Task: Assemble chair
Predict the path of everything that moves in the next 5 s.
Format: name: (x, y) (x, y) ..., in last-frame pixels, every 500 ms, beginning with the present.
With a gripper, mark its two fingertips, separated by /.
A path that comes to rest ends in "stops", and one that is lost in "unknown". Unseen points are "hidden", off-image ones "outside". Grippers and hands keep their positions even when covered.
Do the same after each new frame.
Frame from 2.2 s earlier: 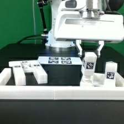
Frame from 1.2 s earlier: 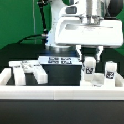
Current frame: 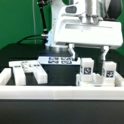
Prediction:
white chair leg: (87, 71) (87, 71) (87, 71) (87, 71) (87, 71) (86, 71) (86, 71) (91, 71) (93, 71) stops
white chair seat with legs: (96, 77) (96, 77) (96, 77) (96, 77) (96, 77) (96, 77) (98, 77) (104, 77) stops
gripper: (77, 61)/(99, 62) (75, 52)/(97, 53) (75, 57)/(97, 57) (75, 60)/(98, 58) (75, 64)/(97, 63) (81, 63)/(91, 63) (81, 63)/(92, 63) (88, 63)/(97, 64) (90, 63)/(96, 65) (89, 62)/(99, 66) (84, 63)/(105, 65)

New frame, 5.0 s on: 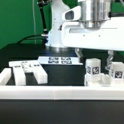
gripper: (84, 63)/(105, 65) (82, 64)/(105, 65) (81, 65)/(104, 64) (87, 64)/(97, 64) (87, 64)/(98, 64) (87, 64)/(96, 65) (90, 64)/(95, 66) (89, 63)/(98, 67) (85, 63)/(105, 66) (84, 65)/(107, 66) (83, 66)/(105, 65)

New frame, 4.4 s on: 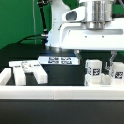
gripper: (84, 65)/(107, 66) (83, 66)/(106, 65) (87, 66)/(100, 65) (89, 65)/(99, 66) (90, 65)/(99, 66) (93, 65)/(99, 67) (95, 65)/(98, 67) (90, 64)/(105, 67) (85, 64)/(107, 67) (83, 66)/(106, 66) (88, 66)/(99, 66)

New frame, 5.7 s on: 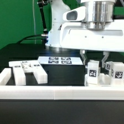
gripper: (89, 65)/(99, 66) (91, 65)/(99, 67) (91, 65)/(99, 67) (83, 65)/(105, 67) (82, 66)/(105, 66) (83, 67)/(104, 66) (87, 67)/(100, 66) (88, 66)/(98, 66) (90, 66)/(100, 67) (92, 65)/(99, 67) (93, 65)/(97, 67)

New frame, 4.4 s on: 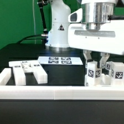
gripper: (92, 66)/(99, 67) (93, 65)/(97, 67) (91, 64)/(100, 68) (86, 65)/(106, 68) (83, 66)/(107, 67) (83, 67)/(105, 66) (89, 67)/(99, 66) (89, 66)/(99, 67) (90, 66)/(99, 67) (91, 65)/(98, 67) (93, 65)/(96, 67)

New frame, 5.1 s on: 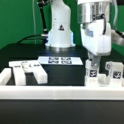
white chair leg: (92, 74) (90, 74) (89, 74) (89, 74) (89, 74) (89, 74) (89, 74) (89, 74) (91, 74) stops
white chair seat with legs: (104, 78) (102, 78) (101, 78) (101, 78) (101, 78) (101, 78) (101, 78) (101, 78) (103, 78) stops
gripper: (93, 65)/(95, 67) (92, 65)/(91, 67) (92, 63)/(92, 68) (91, 57)/(98, 61) (87, 55)/(101, 59) (83, 56)/(99, 59) (81, 58)/(102, 60) (81, 59)/(103, 62) (83, 61)/(104, 64) (81, 63)/(102, 65) (80, 66)/(102, 68)

